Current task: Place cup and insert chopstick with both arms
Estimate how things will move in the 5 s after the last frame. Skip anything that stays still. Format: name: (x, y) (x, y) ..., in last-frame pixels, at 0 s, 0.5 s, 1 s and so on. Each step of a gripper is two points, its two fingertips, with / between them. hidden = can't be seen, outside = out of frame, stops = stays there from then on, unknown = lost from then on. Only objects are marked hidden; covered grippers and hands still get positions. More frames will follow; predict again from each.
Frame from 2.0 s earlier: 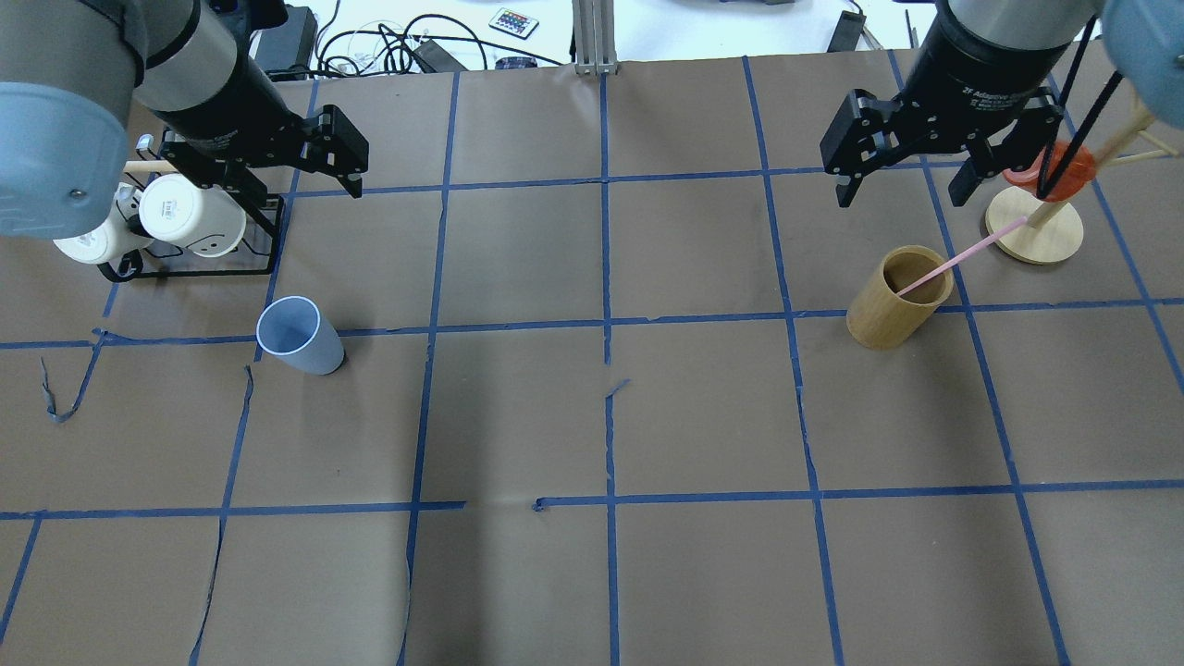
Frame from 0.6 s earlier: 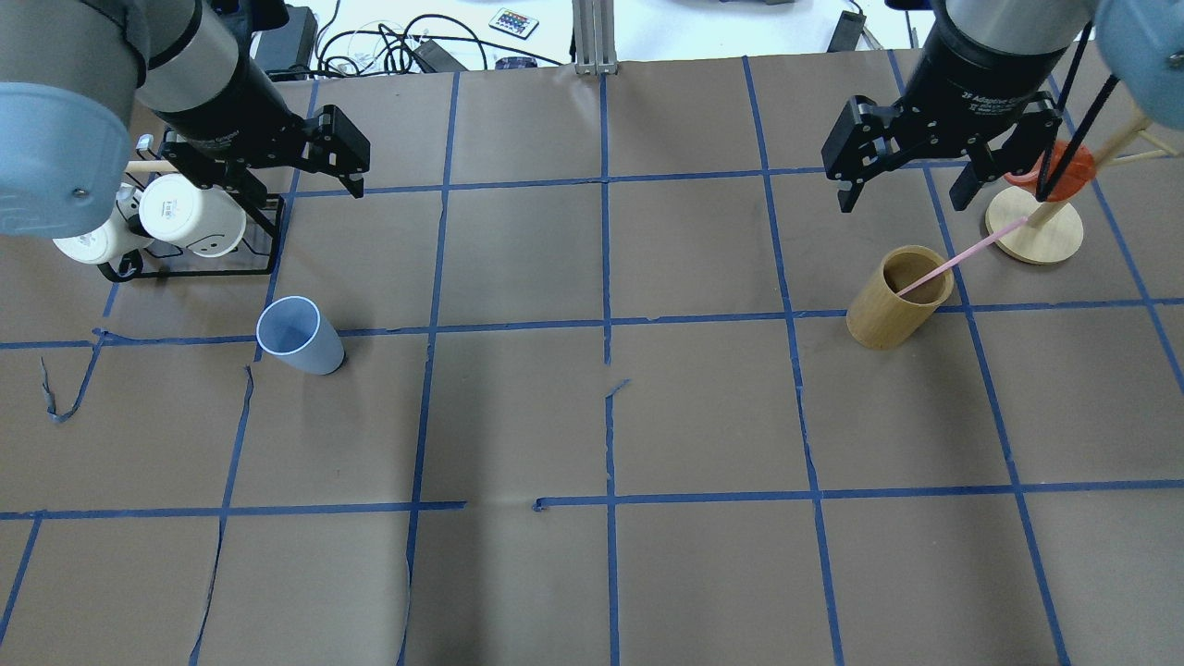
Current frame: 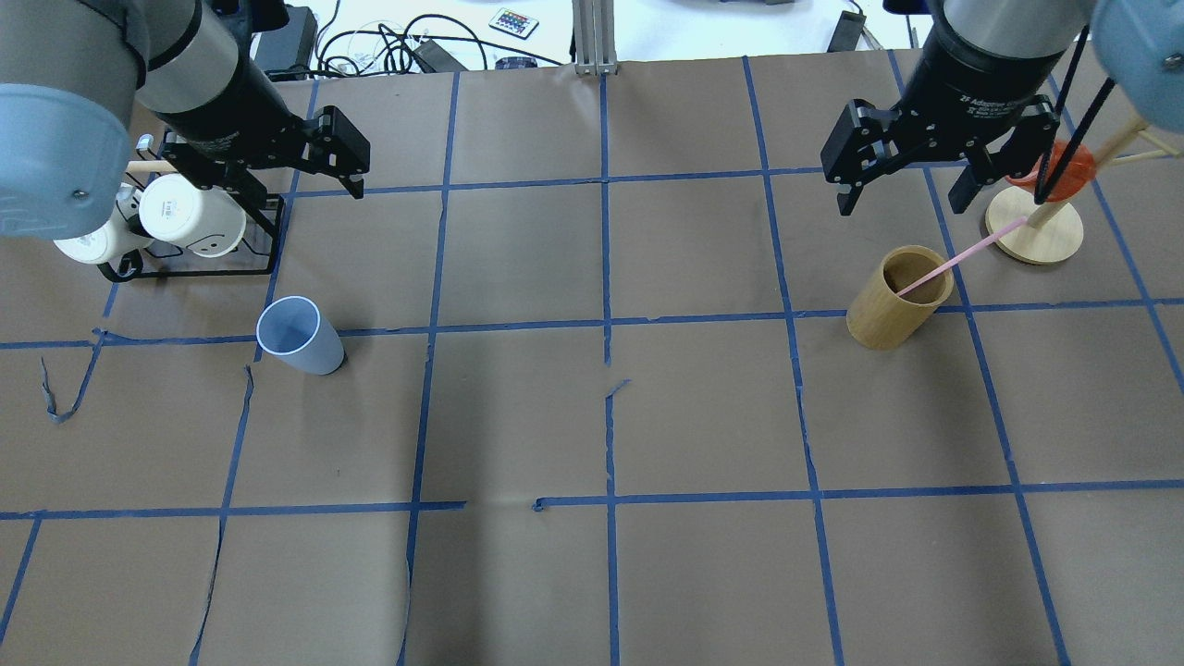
light blue cup: (300, 335) (300, 335) (300, 335) (300, 335) (298, 338) (340, 324) (399, 304) (498, 302) (612, 309) stops
robot's left gripper: (267, 199)/(356, 189) (214, 212)/(301, 203) (197, 290)/(268, 282) (227, 334)/(292, 327) (239, 346)/(283, 344) (274, 335)/(277, 335) (412, 297)/(416, 297) (550, 304)/(553, 303) (580, 315)/(583, 314) (582, 319)/(586, 317) (543, 263)/(599, 247)
robot's right gripper: (846, 207)/(948, 206) (861, 207)/(964, 204) (920, 225)/(1017, 202) (970, 221)/(1057, 198) (978, 222)/(1054, 194) (962, 265)/(1022, 226) (971, 259)/(1013, 229) (977, 251)/(1016, 223) (982, 248)/(1012, 225) (992, 245)/(999, 239) (1000, 251)/(1000, 251)

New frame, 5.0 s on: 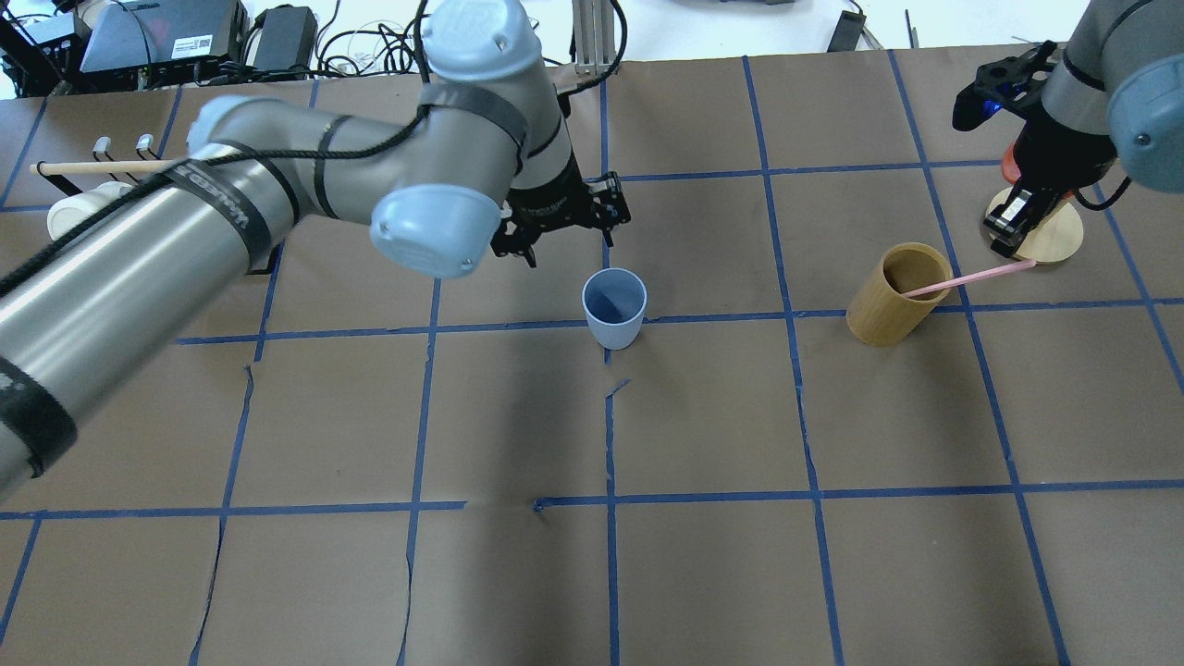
pink chopstick: (958, 281) (958, 281) (958, 281) (958, 282) (958, 283) (959, 272) (977, 246) (920, 224) (812, 221) (668, 259) (648, 289)
robot's left gripper: (543, 263)/(599, 247) (393, 180)/(478, 163) (298, 158)/(391, 144) (297, 154)/(390, 139) (271, 135)/(366, 125) (271, 143)/(365, 133) stops
robot's right gripper: (1000, 251)/(1000, 251) (998, 253)/(1008, 245) (980, 270)/(1023, 234) (975, 286)/(1017, 250) (990, 279)/(1002, 269) (999, 268)/(1004, 264) (1030, 231)/(1035, 227) (978, 199)/(984, 195) (782, 219)/(789, 217) (676, 258)/(684, 255) (663, 286)/(670, 284)

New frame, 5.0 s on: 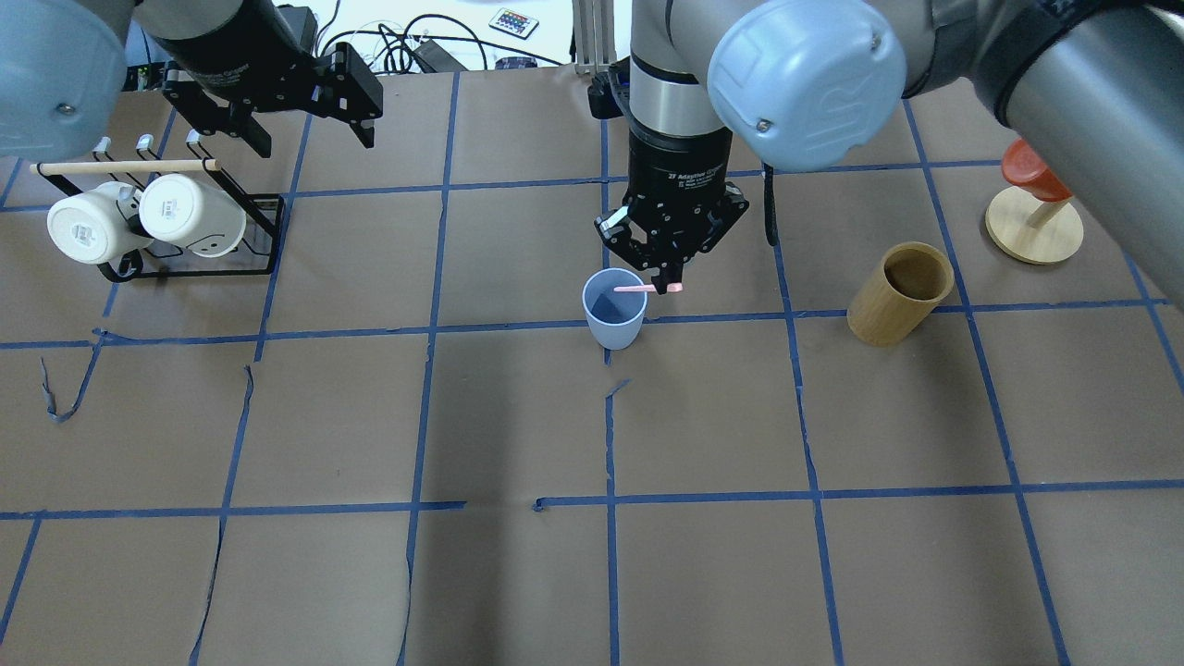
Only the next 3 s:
pink chopstick: (648, 289) (640, 302) (630, 309) (597, 299) (579, 294) stops
robot's right gripper: (663, 286)/(670, 284) (661, 305)/(668, 303) (653, 301)/(667, 298) (625, 281)/(704, 261) (758, 203)/(850, 182) (906, 155)/(1011, 147) (897, 158)/(1001, 158)

